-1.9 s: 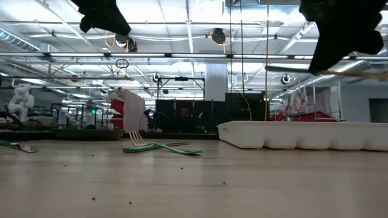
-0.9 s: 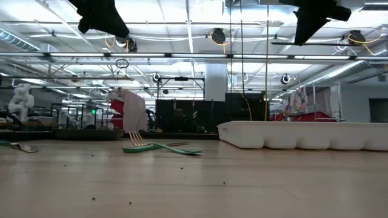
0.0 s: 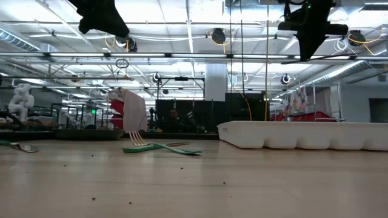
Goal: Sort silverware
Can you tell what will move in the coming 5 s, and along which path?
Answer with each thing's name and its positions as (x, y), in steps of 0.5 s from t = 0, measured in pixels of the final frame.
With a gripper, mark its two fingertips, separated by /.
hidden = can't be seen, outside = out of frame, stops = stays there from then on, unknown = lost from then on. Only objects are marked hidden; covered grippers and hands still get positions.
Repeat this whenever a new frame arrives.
green-handled gold knife: (324, 58) (326, 81) (326, 104) (324, 116) (324, 117) (323, 119) hidden hidden hidden hidden hidden
robot's right gripper: (304, 62)/(304, 62) (305, 85)/(305, 85) (312, 106)/(312, 106) (316, 117)/(316, 117) (316, 117)/(316, 117) (315, 122)/(315, 122) (321, 133)/(321, 133) (322, 134)/(322, 134) (323, 139)/(323, 139) (321, 140)/(327, 140) (295, 114)/(303, 116)

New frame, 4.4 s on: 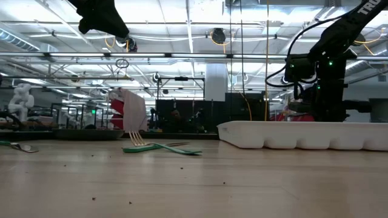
green-handled gold fork: (164, 145) (164, 145) (164, 145) (164, 145) (164, 145) (164, 145) (164, 145) (167, 145) (172, 131) (201, 71) (237, 43)
robot's left gripper: (126, 37)/(129, 34) (126, 37)/(128, 34) (128, 46)/(127, 41) (153, 89)/(149, 89) (162, 118)/(157, 118) (149, 139)/(141, 140) (157, 139)/(149, 140) (148, 156)/(141, 157) (147, 149)/(146, 149) (180, 81)/(180, 80) (227, 33)/(227, 32)
robot's right gripper: (323, 140)/(326, 140) (307, 128)/(315, 128) (268, 47)/(272, 52) (271, 26)/(272, 31) (276, 26)/(277, 32) (279, 26)/(279, 32) (279, 26)/(279, 32) (280, 27)/(280, 33) (280, 27)/(280, 33) (284, 20)/(285, 27) outside/(309, 8)

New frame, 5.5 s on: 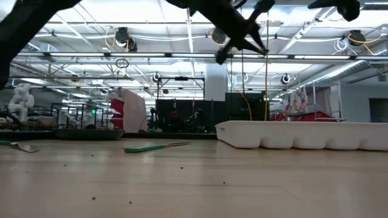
green-handled gold fork: (265, 53) (296, 67) (294, 92) (290, 75) (285, 58) (283, 57) (286, 49) (288, 36) (291, 22) (294, 36) (297, 64)
robot's left gripper: (264, 53)/(265, 52) (291, 66)/(291, 65) (288, 87)/(288, 86) (296, 79)/(297, 79) (278, 60)/(278, 60) (280, 55)/(280, 55) (282, 44)/(282, 44) (295, 22)/(295, 22) (297, 17)/(297, 17) (293, 25)/(294, 24) (275, 34)/(286, 26)
robot's right gripper: outside/(306, 8) outside/(304, 5) (313, 16)/(315, 24) (305, 43)/(311, 46) (279, 51)/(284, 56) (267, 57)/(272, 62) (286, 40)/(289, 47) (286, 18)/(285, 35) (278, 21)/(277, 30) (277, 36)/(277, 36) (286, 58)/(286, 58)

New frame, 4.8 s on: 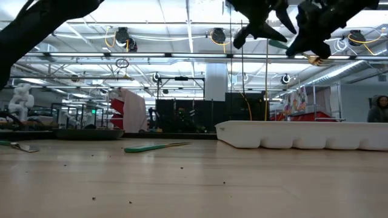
green-handled gold fork: (296, 53) (297, 81) (295, 82) (293, 84) (291, 86) (291, 86) (290, 82) (294, 85) (299, 88) (304, 91) (303, 113)
robot's left gripper: (288, 36)/(297, 28) outside outside outside outside outside outside (126, 12)/(127, 3) (125, 19)/(127, 10) stops
robot's right gripper: (285, 53)/(285, 54) (285, 81)/(285, 81) (283, 97)/(283, 97) (279, 86)/(279, 86) (279, 85)/(279, 85) (279, 85)/(279, 85) (278, 81)/(278, 81) (287, 108)/(287, 108) (285, 103)/(285, 103) (291, 95)/(291, 95) (294, 121)/(294, 121)

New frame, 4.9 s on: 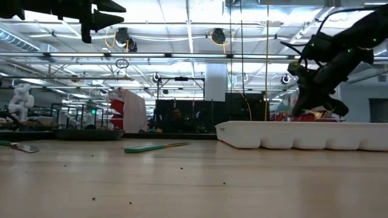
green-handled gold fork: (303, 111) (305, 121) (304, 121) (299, 124) (290, 113) (288, 109) (280, 79) (273, 50) (275, 40) (281, 52) (289, 80)
white cutlery tray: (305, 136) (305, 136) (305, 136) (292, 136) (283, 135) (283, 135) (283, 135) (283, 135) (283, 135) (287, 135) (294, 135)
robot's left gripper: (125, 19)/(127, 11) (125, 20)/(127, 11) (125, 21)/(127, 12) (125, 21)/(127, 12) (126, 22)/(128, 13) (133, 36)/(136, 27) (155, 68)/(159, 59) (185, 110)/(193, 103) (194, 126)/(203, 119) (223, 117)/(231, 108) (226, 99)/(233, 90)
robot's right gripper: (292, 115)/(292, 115) (291, 125)/(291, 125) (290, 126)/(290, 126) (284, 127)/(284, 127) (276, 115)/(276, 115) (276, 114)/(276, 114) (268, 77)/(268, 77) (261, 49)/(261, 49) (264, 37)/(264, 37) (268, 48)/(268, 48) (284, 91)/(284, 91)

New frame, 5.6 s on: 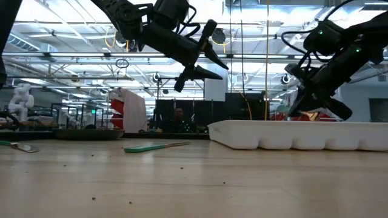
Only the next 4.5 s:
green-handled gold fork: (298, 113) (292, 119) hidden hidden hidden hidden hidden hidden hidden (291, 110)
robot's left gripper: (222, 79)/(228, 69) (223, 79)/(229, 69) (223, 79)/(229, 70) (225, 75)/(230, 65) (229, 53)/(233, 42) (212, 22)/(214, 11) (208, 28)/(210, 18) stops
robot's right gripper: (288, 115)/(288, 115) (284, 123)/(284, 123) (284, 123)/(287, 126) (292, 106)/(296, 108) (277, 99)/(283, 102) (270, 125)/(279, 126) (273, 138)/(282, 138) (282, 144)/(286, 144) (285, 142)/(285, 142) (280, 116)/(280, 116)

